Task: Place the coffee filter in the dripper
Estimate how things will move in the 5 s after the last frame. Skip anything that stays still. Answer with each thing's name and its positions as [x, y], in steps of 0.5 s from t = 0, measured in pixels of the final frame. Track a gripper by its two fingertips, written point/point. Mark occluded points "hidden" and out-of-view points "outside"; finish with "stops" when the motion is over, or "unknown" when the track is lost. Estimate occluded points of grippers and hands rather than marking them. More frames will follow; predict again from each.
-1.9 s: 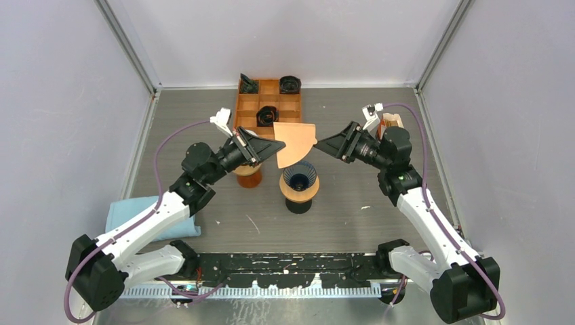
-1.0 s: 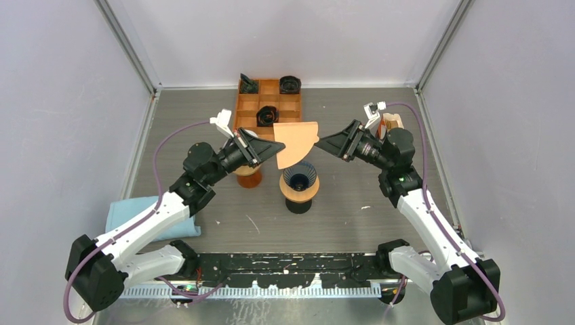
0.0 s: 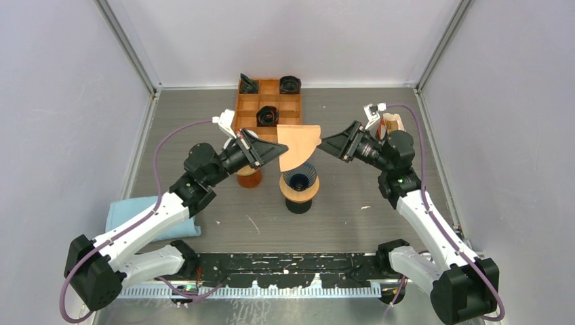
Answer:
brown paper coffee filter: [297, 145] [300, 142] [302, 142] [304, 142] [306, 140] [319, 134] [328, 135] [335, 141] [333, 145] [329, 147] [325, 148]
robot's left gripper: [287, 146]/[287, 146] [289, 143]/[289, 143] [291, 144]/[291, 144] [292, 146]/[292, 146] [284, 150]/[286, 147] [272, 152]/[282, 149] [286, 148]/[304, 150] [299, 150]/[319, 156] [307, 149]/[328, 156] [306, 148]/[328, 153] [299, 147]/[321, 150]
robot's right gripper: [314, 142]/[318, 144] [315, 142]/[317, 143] [309, 143]/[310, 144] [304, 145]/[304, 145] [307, 144]/[307, 144] [319, 137]/[319, 137] [329, 137]/[330, 137] [335, 139]/[335, 139] [331, 143]/[332, 143] stops

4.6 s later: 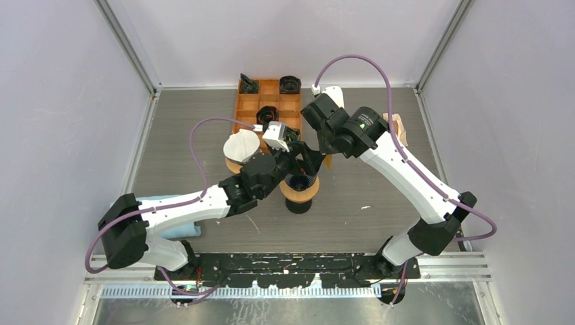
brown paper coffee filter: [328, 147] [324, 148] [320, 149] [317, 149] [313, 152] [308, 155] [301, 159] [300, 166] stops
robot's left gripper: [302, 148]/[324, 152] [300, 146]/[320, 149] [305, 144]/[317, 146] [309, 145]/[313, 146] [305, 150]/[306, 151] [298, 151]/[299, 151] [288, 158]/[289, 158] [286, 166]/[287, 166] [287, 169]/[289, 170] [284, 170]/[290, 171] [273, 167]/[295, 172]
robot's right gripper: [331, 144]/[332, 144] [329, 145]/[330, 145] [328, 147]/[329, 147] [330, 148]/[330, 148] [335, 150]/[335, 150] [327, 153]/[328, 153] [314, 164]/[315, 164] [314, 174]/[315, 173] [313, 176]/[316, 175] [312, 175]/[317, 173] [312, 173]/[321, 170]

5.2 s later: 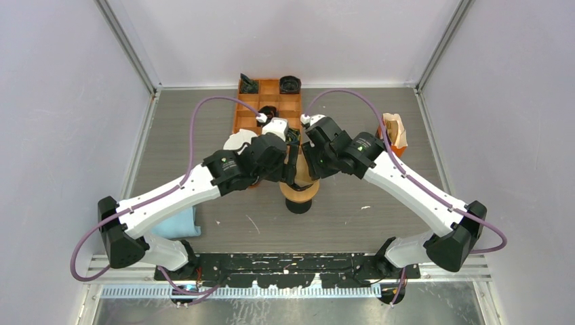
robot's left gripper: [271, 165]/[295, 170] [270, 168]/[297, 175] [269, 175]/[295, 184] [267, 170]/[295, 178] [270, 167]/[295, 174] [270, 168]/[293, 174] [268, 169]/[294, 175] [271, 165]/[299, 171] stops

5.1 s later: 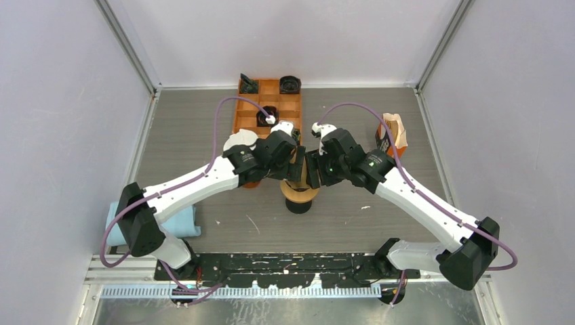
robot's left gripper: [272, 167]/[299, 172] [272, 166]/[299, 171] [271, 164]/[298, 169] [268, 168]/[293, 173] [267, 171]/[291, 175] [267, 171]/[291, 175] [267, 171]/[292, 175] [266, 169]/[293, 173] [265, 166]/[293, 170] [235, 156]/[264, 159] [188, 172]/[217, 172]
robot's right gripper: [308, 181]/[324, 176] [309, 178]/[328, 172] [310, 176]/[330, 170] [310, 179]/[329, 173] [309, 179]/[329, 172] [309, 178]/[328, 172] [306, 176]/[325, 170] [306, 175]/[325, 169] [308, 171]/[328, 165] [335, 157]/[363, 151] [362, 164]/[393, 164]

